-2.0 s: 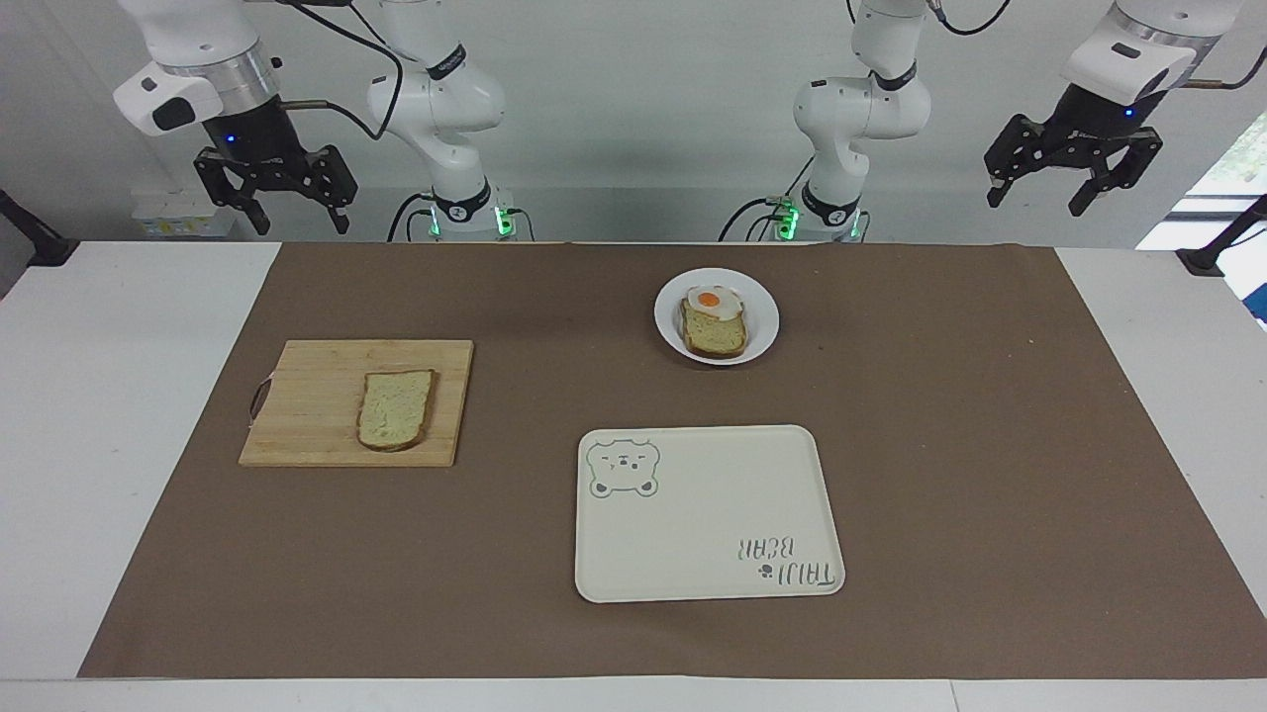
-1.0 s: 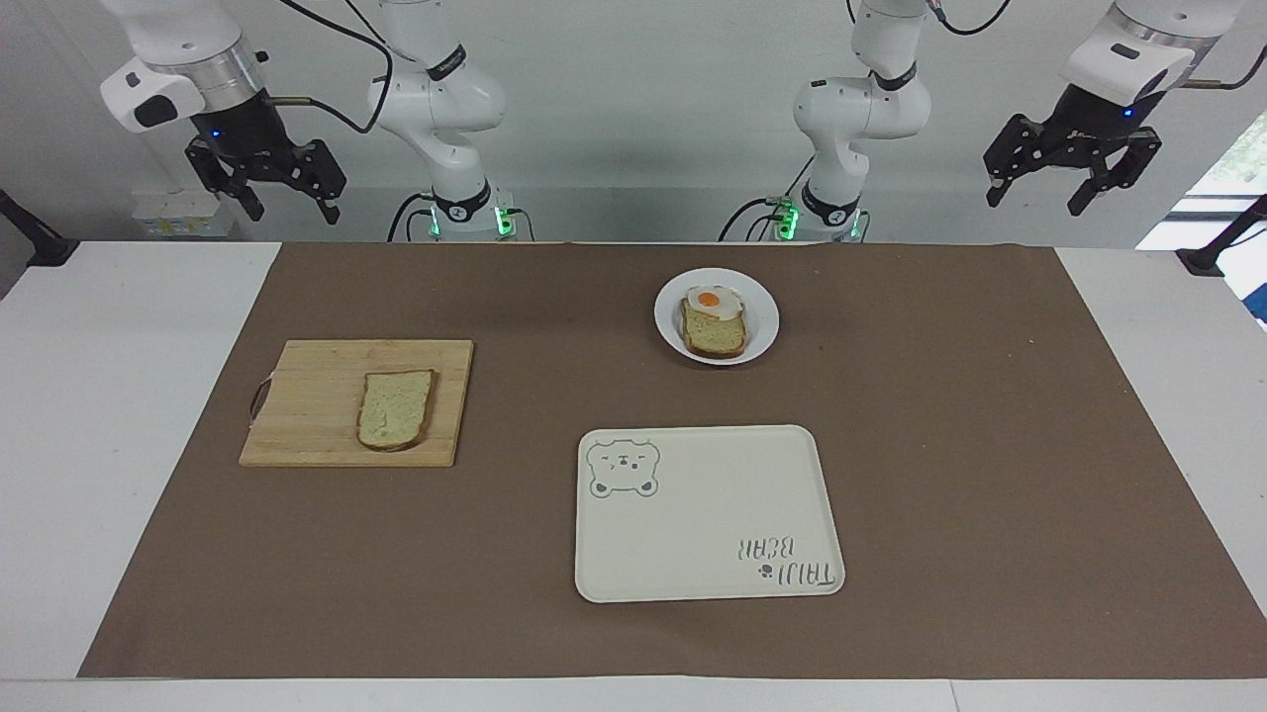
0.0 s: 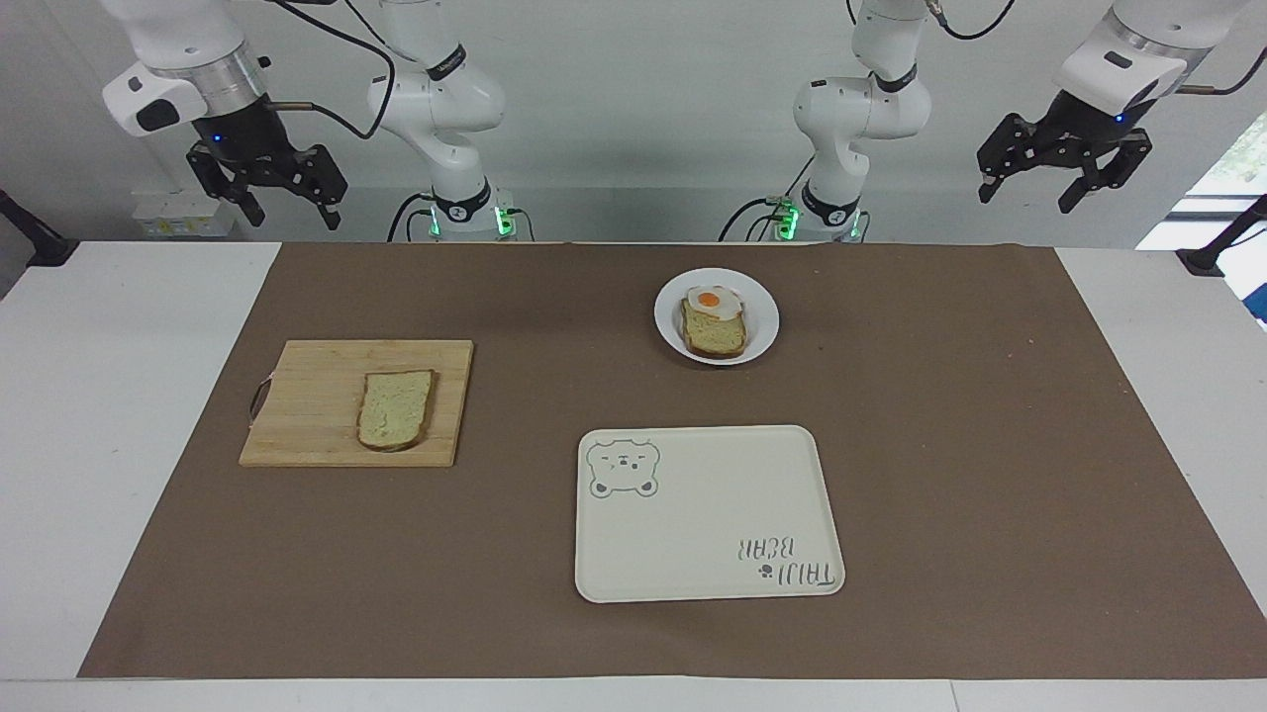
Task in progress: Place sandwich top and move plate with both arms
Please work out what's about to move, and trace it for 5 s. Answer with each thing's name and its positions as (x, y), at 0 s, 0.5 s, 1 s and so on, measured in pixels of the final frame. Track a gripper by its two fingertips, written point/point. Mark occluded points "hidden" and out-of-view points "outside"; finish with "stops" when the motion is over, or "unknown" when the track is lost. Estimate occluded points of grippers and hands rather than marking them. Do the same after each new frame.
robot's right gripper: (265, 222)/(337, 225) (263, 228)/(335, 230) (265, 230)/(336, 234) (264, 230)/(334, 234) (263, 231)/(333, 235) (276, 282)/(344, 282) (305, 360)/(366, 358) (320, 412)/(375, 412) (338, 425)/(386, 424) (361, 429)/(378, 428) (369, 426)/(375, 425)

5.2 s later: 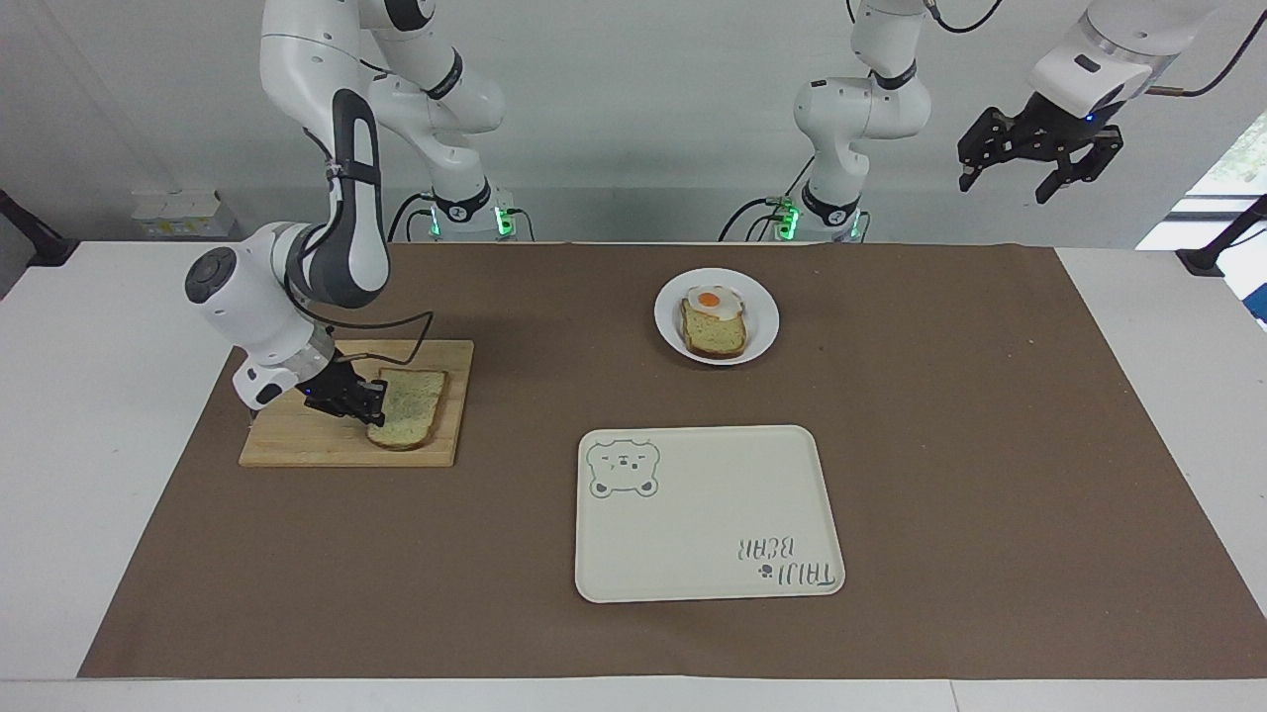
plain bread slice: (406, 407) (401, 376) (419, 333) (488, 315) (542, 310) (595, 304) (667, 306) (718, 317) (732, 322) stops
robot's right gripper: (374, 422)/(380, 422) (366, 389)/(373, 388) (381, 346)/(387, 344) (462, 329)/(468, 328) (514, 325)/(520, 324) (601, 311)/(608, 311) (661, 311)/(668, 310) (697, 331)/(703, 329) (710, 333)/(716, 331) (705, 339)/(711, 338) (691, 348)/(713, 343)

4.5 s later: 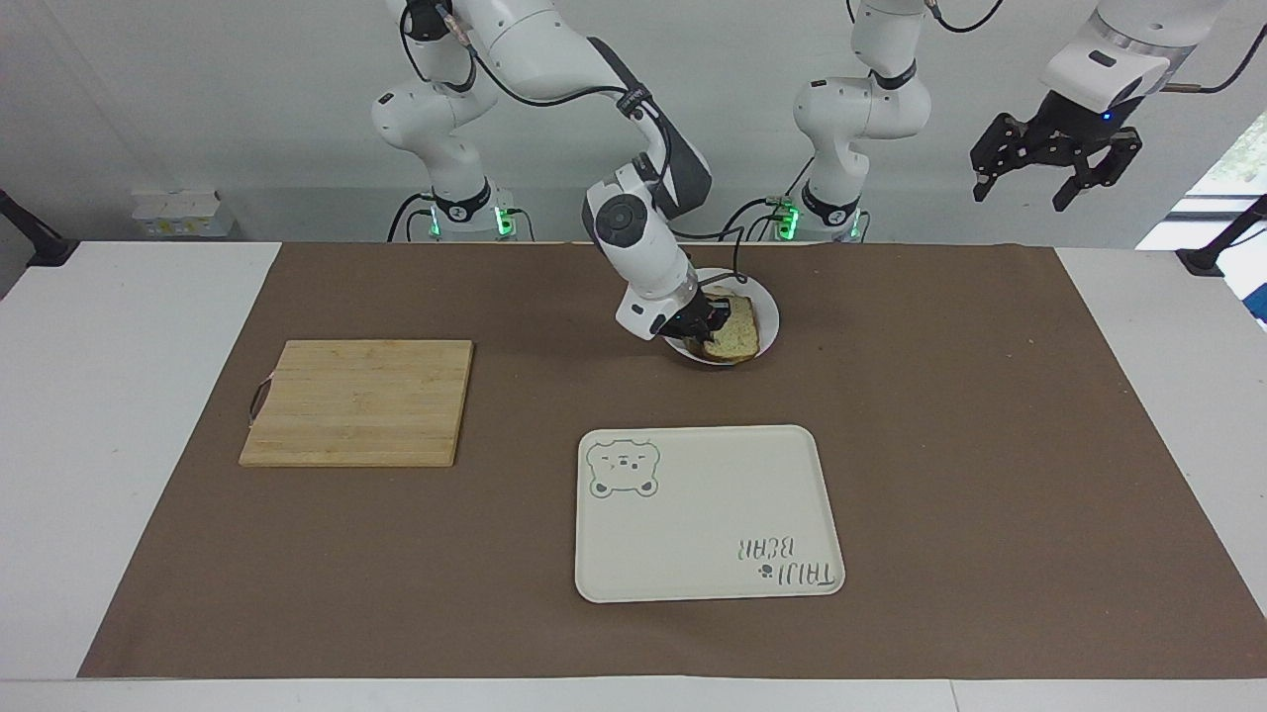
robot's left gripper: (983, 196)/(1057, 204) (983, 196)/(1058, 204) (983, 195)/(1057, 203) (974, 196)/(1042, 210) (910, 258)/(958, 281) (850, 297)/(881, 325) (809, 309)/(830, 336) (790, 313)/(804, 339) (777, 314)/(789, 338) (757, 316)/(762, 325) (749, 316)/(749, 317)
robot's right gripper: (704, 341)/(710, 339) (688, 349)/(714, 343) (651, 357)/(703, 345) (559, 361)/(617, 352) (463, 356)/(524, 349) (381, 328)/(445, 326) (321, 291)/(386, 294) (288, 258)/(352, 263) (272, 216)/(340, 221) stops

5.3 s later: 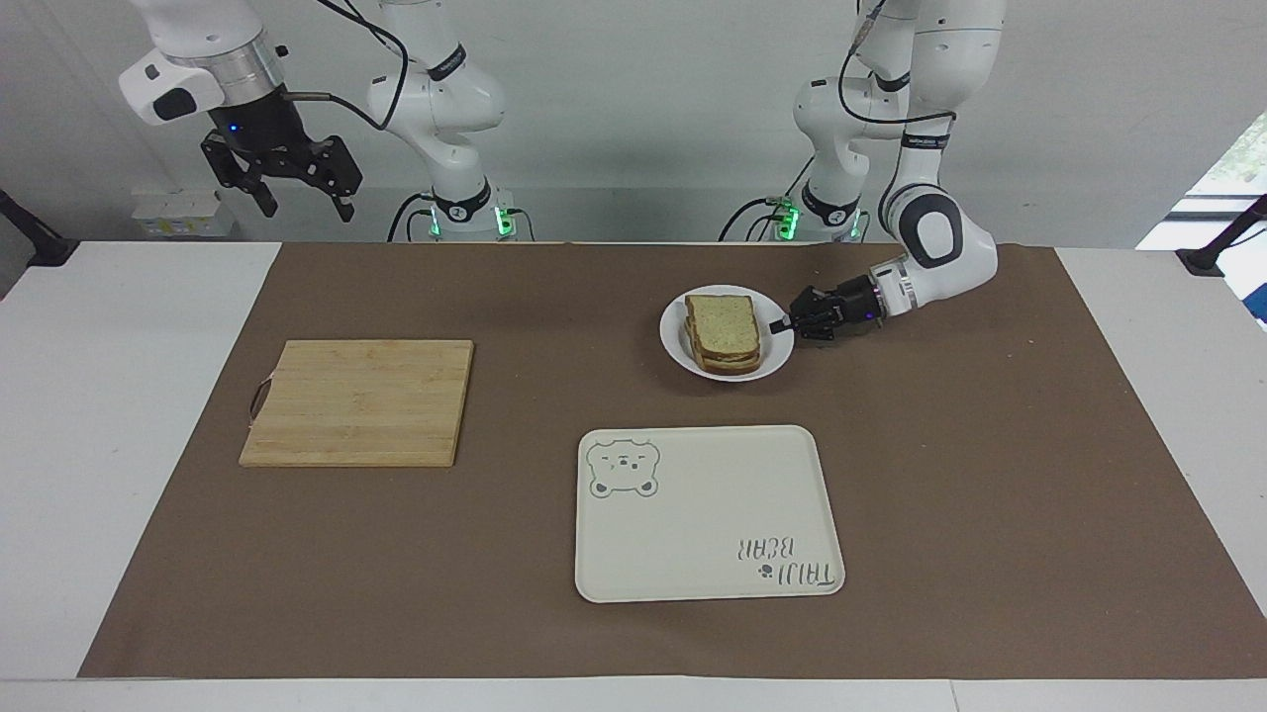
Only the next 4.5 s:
plain bread slice: (725, 326) (734, 365) (701, 499) (698, 515) stops
white round plate: (726, 332) (738, 369) (707, 503) (704, 519) stops
bread slice with fried egg: (723, 338) (734, 379) (705, 515) (702, 529) stops
robot's left gripper: (769, 331)/(770, 333) (790, 386)/(791, 387) (758, 481)/(759, 482) (756, 498)/(764, 502) (816, 462)/(859, 477) (940, 363)/(1007, 379) (1012, 243)/(1092, 258) (1042, 195)/(1120, 208) (1039, 215)/(1116, 223) (1033, 206)/(1108, 215)

